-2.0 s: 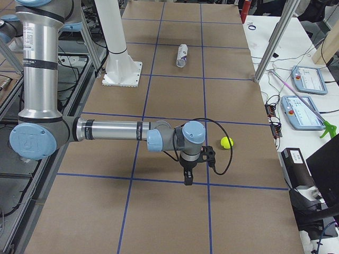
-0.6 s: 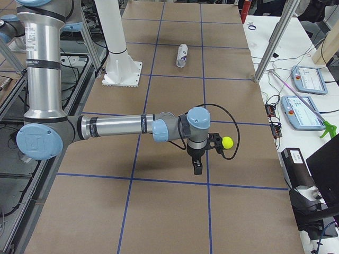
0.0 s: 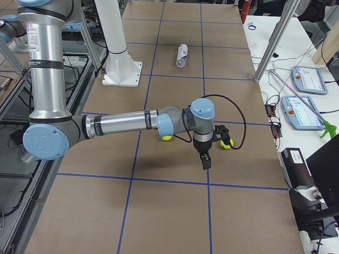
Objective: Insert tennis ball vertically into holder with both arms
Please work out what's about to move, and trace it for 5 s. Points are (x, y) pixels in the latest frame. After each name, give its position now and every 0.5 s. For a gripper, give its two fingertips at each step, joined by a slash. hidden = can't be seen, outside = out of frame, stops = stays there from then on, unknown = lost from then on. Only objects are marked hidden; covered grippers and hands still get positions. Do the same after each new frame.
robot's left gripper: outside/(198, 2) outside/(203, 2) (212, 12)/(203, 15) (206, 28)/(196, 29) (198, 39)/(187, 39) (196, 47)/(185, 47) (188, 54)/(177, 54) (185, 57)/(174, 58) (185, 60)/(174, 61) (186, 63)/(175, 64) (185, 64)/(176, 65)

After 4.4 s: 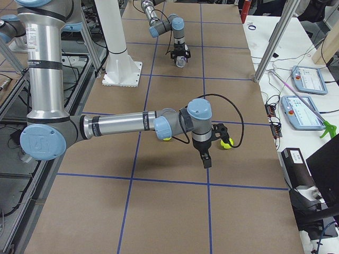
tennis ball can: (182, 56) (181, 54) (181, 53) (183, 53) (187, 54) (191, 55) (195, 58) (197, 61) (196, 63) (196, 65) (195, 66)
robot's left gripper: (186, 63)/(175, 64) (185, 64)/(176, 65) (185, 62)/(176, 63) (187, 55)/(177, 57) (191, 50)/(180, 53) (199, 46)/(188, 48) (204, 46)/(194, 48) (204, 51)/(194, 53) (202, 53)/(193, 55) (201, 56)/(191, 57) (201, 56)/(191, 58)
robot's right gripper: (201, 151)/(207, 167) (201, 151)/(207, 167) (201, 151)/(207, 166) (202, 150)/(207, 166) (202, 149)/(207, 165) (202, 149)/(207, 165) (201, 146)/(207, 162) (202, 144)/(207, 160) (203, 139)/(208, 155) (205, 132)/(208, 148) (200, 119)/(201, 135)

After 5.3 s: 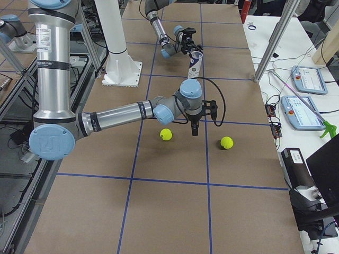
yellow tennis ball: (166, 134) (166, 134) (166, 134) (166, 134) (166, 134) (166, 134) (170, 123) (178, 103) (190, 72) (200, 45) (198, 44)
robot's right gripper: (196, 118)/(196, 133) (186, 114)/(186, 128) (174, 120)/(172, 132) (169, 122)/(168, 134) (168, 126)/(167, 138) (168, 129)/(168, 141) (168, 126)/(168, 135) (185, 100)/(185, 109) (199, 61)/(197, 69) (203, 42)/(200, 49) (201, 42)/(197, 48)

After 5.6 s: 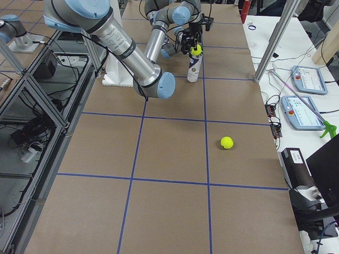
robot's left gripper: (201, 56)/(191, 58) (201, 56)/(191, 58) (201, 56)/(191, 58) (200, 57)/(189, 58) (200, 57)/(188, 59) (200, 57)/(188, 60) (200, 59)/(189, 63) (200, 61)/(189, 65) stops
robot's right gripper: (199, 44)/(196, 51) (199, 41)/(195, 50) (203, 38)/(199, 47) (209, 39)/(205, 49) (212, 43)/(208, 53) (215, 48)/(212, 58) (217, 54)/(215, 65) (217, 70)/(217, 81) (221, 99)/(223, 111) (228, 123)/(232, 136) (229, 135)/(234, 149)

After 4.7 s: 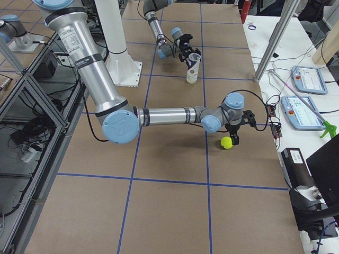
yellow tennis ball: (227, 142) (227, 142) (227, 142) (227, 138) (228, 132) (221, 101) (211, 82) (200, 62) (192, 48) hidden hidden
robot's right gripper: (229, 131)/(234, 144) (229, 136)/(233, 150) (227, 136)/(231, 149) (225, 139)/(228, 149) (227, 127)/(229, 136) (221, 96)/(221, 105) (204, 64)/(202, 72) (195, 48)/(192, 55) (194, 46)/(191, 53) stops

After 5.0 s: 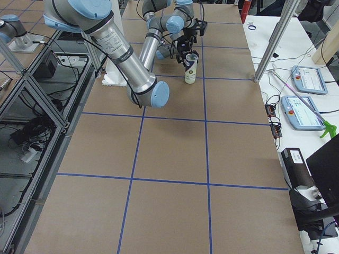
robot's left gripper: (197, 64)/(185, 67) (197, 62)/(186, 66) (197, 60)/(186, 63) (198, 55)/(186, 59) (203, 51)/(191, 55) (212, 44)/(201, 49) (218, 34)/(209, 40) (218, 25)/(211, 31) (219, 14)/(213, 21) (218, 6)/(213, 13) outside/(215, 1)
robot's right gripper: (195, 44)/(191, 54) (200, 44)/(197, 54) (212, 57)/(212, 69) (221, 69)/(222, 81) (229, 98)/(232, 112) (224, 141)/(228, 159) (205, 170)/(207, 189) (200, 175)/(202, 195) stops

